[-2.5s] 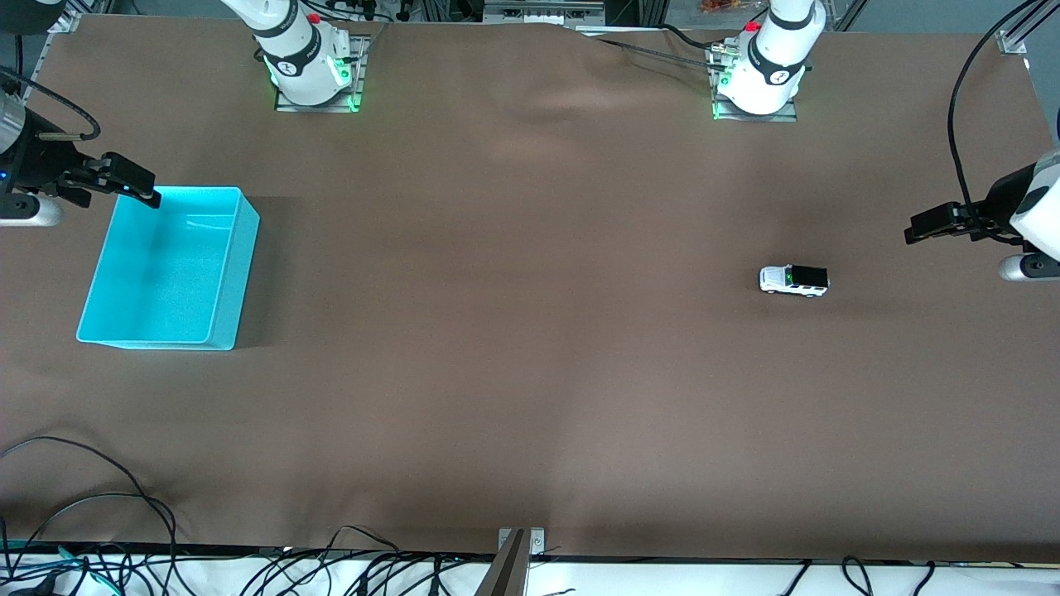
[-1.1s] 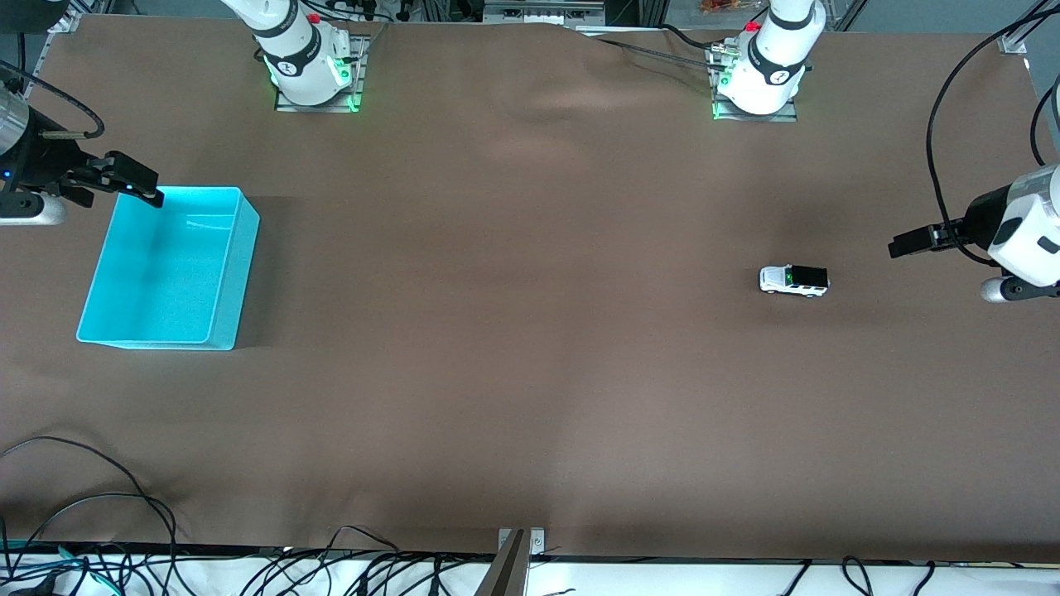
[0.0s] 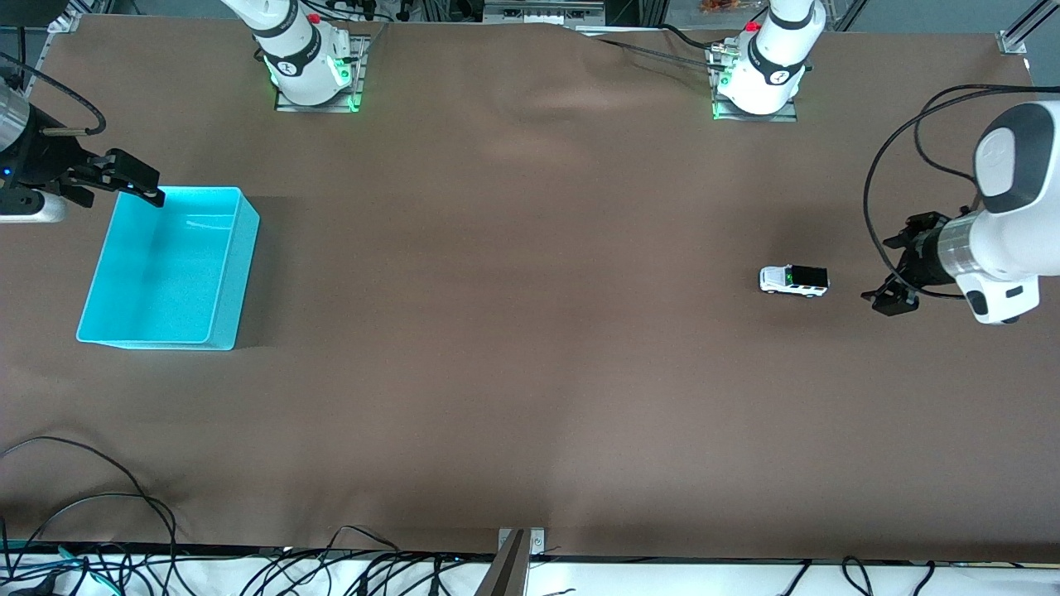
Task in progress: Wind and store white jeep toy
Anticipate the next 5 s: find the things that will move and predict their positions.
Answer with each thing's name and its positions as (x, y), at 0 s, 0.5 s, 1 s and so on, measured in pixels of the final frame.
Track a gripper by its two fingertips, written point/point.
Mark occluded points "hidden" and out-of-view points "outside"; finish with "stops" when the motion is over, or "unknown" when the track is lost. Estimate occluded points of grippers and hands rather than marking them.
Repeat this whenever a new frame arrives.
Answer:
white toy jeep with black roof: (793, 280) (793, 280) (793, 280) (793, 280) (790, 281) (777, 282) (763, 281) (772, 282) (799, 284) (818, 286) (838, 288)
robot's left gripper: (866, 296)/(886, 247) (838, 309)/(839, 262) (812, 301)/(809, 259) (805, 296)/(800, 256) (795, 290)/(793, 269) (782, 296)/(781, 275) (762, 291)/(760, 269) (779, 292)/(778, 271) (806, 295)/(804, 273) (827, 297)/(825, 276) (841, 298)/(839, 277)

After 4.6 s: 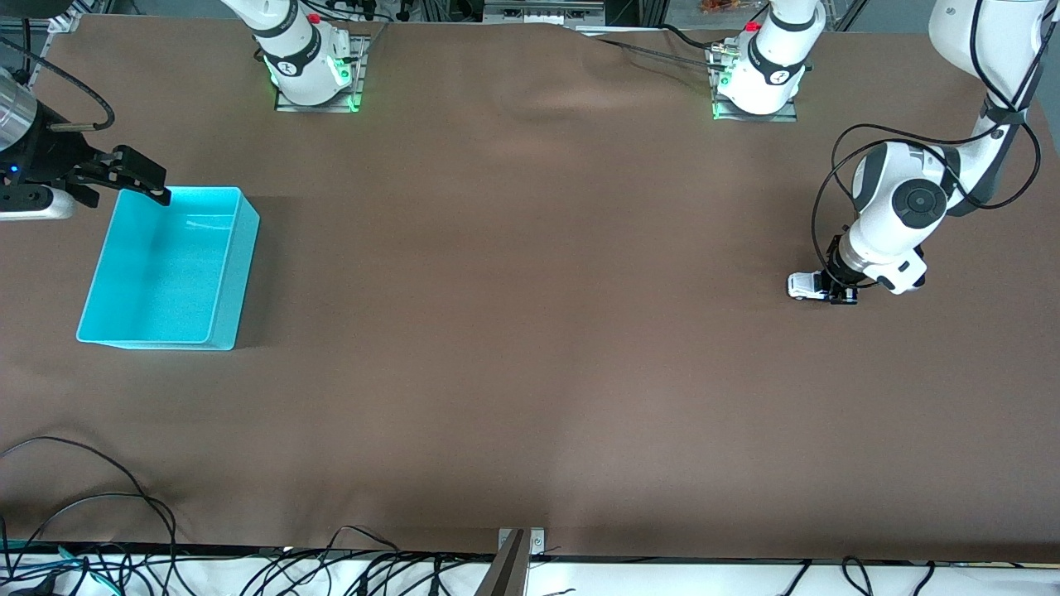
white toy jeep with black roof: (821, 286) (843, 288) (859, 291) (835, 288) (782, 281) (709, 273) (623, 265) (532, 257) (448, 250) (388, 244) (362, 242)
robot's left gripper: (828, 297)/(825, 276) (848, 299)/(847, 278) (865, 302)/(863, 279) (892, 323)/(886, 283) (927, 324)/(926, 280) (964, 331)/(981, 285) (985, 328)/(1020, 287) (994, 304)/(1049, 277) (964, 289)/(1024, 273) (946, 271)/(1011, 268) (938, 270)/(1003, 267)

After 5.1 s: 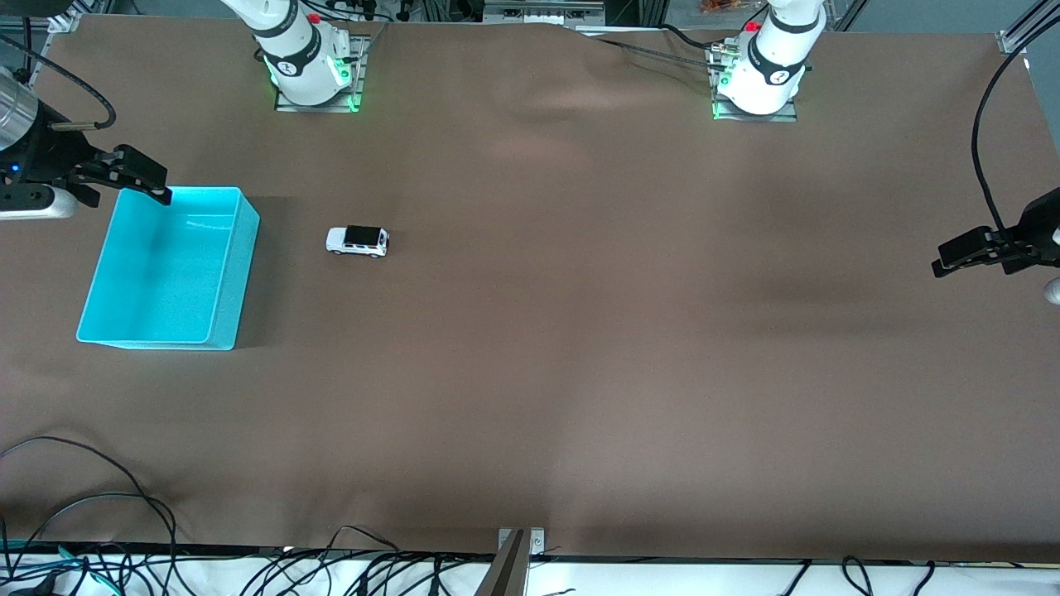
robot's left gripper: (938, 269)/(1003, 266) (938, 269)/(1002, 266) (941, 267)/(1006, 264) (939, 250)/(1007, 246) (951, 225)/(1018, 221) (951, 225)/(1019, 221) (948, 224)/(1016, 221) stops
robot's right gripper: (100, 201)/(166, 199) (100, 201)/(166, 199) (100, 201)/(166, 199) (111, 198)/(176, 196) (127, 192)/(192, 192) (118, 192)/(183, 194) (127, 202)/(189, 204) (140, 218)/(200, 221) (188, 247)/(240, 253) (228, 246)/(271, 262) (271, 232)/(302, 259)

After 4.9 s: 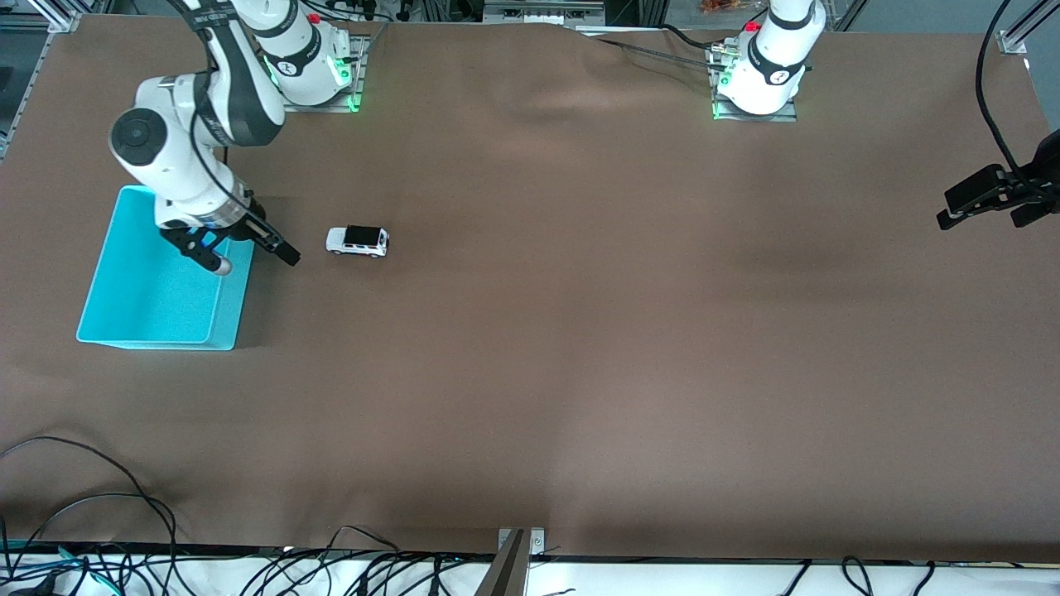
white toy jeep with black roof: (358, 242) (358, 242) (358, 242) (358, 242) (358, 242) (358, 239) (358, 237) (343, 232) (303, 225) (270, 226) (223, 222)
robot's right gripper: (260, 236)/(293, 261) (296, 221)/(314, 256) (325, 214)/(329, 253) (341, 215)/(340, 254) (353, 211)/(352, 250) (362, 213)/(362, 251) (366, 226)/(365, 246) (354, 221)/(353, 243) (309, 211)/(316, 232) (269, 215)/(281, 234) (220, 209)/(235, 225)

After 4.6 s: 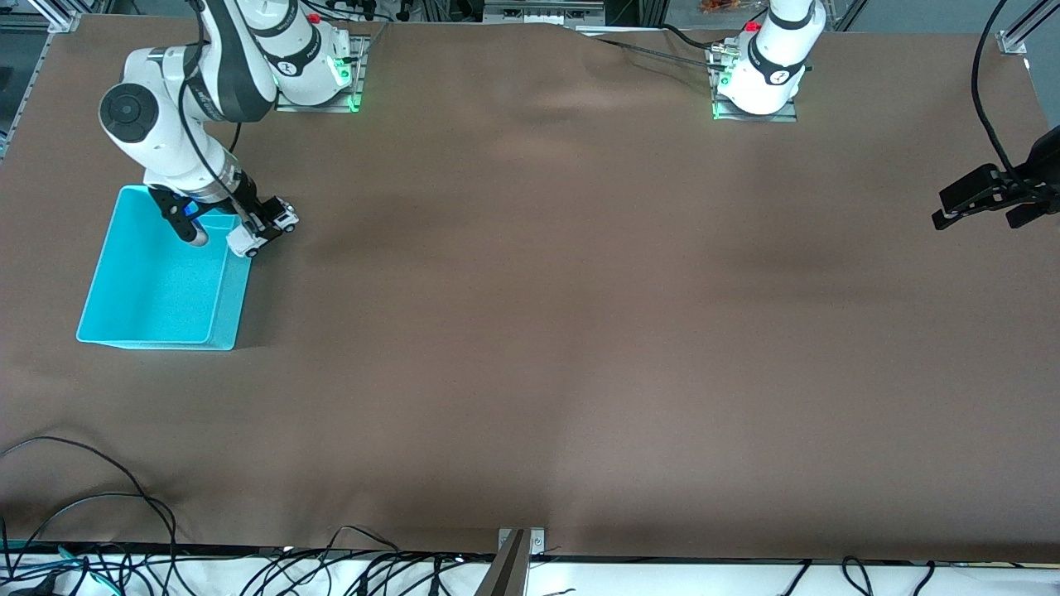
white toy jeep with black roof: (263, 227) (213, 221) (175, 222) (182, 242) (171, 247) (178, 248) stops
robot's right gripper: (262, 214)/(275, 232) (201, 207)/(218, 222) (173, 208)/(193, 222) (173, 231)/(192, 244) (166, 233)/(184, 247) (173, 235)/(191, 249) (162, 225)/(195, 251) (151, 223)/(188, 248) (138, 216)/(178, 242) (136, 200)/(181, 218) (131, 174)/(185, 187)

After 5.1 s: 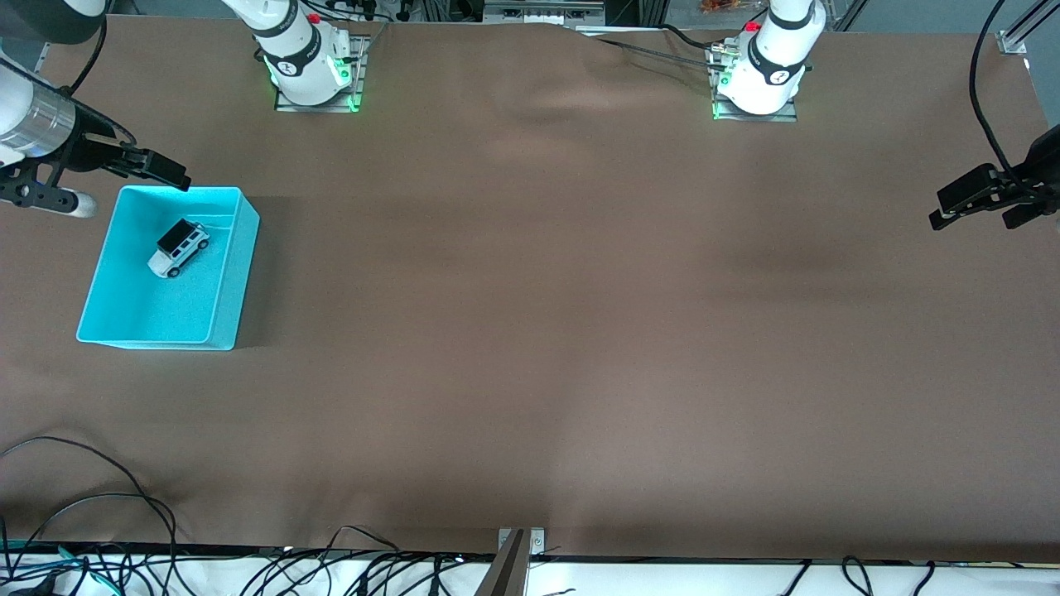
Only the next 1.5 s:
robot's right gripper: (130, 172)/(185, 184) (138, 177)/(198, 185) (140, 193)/(201, 198) (135, 193)/(197, 198)

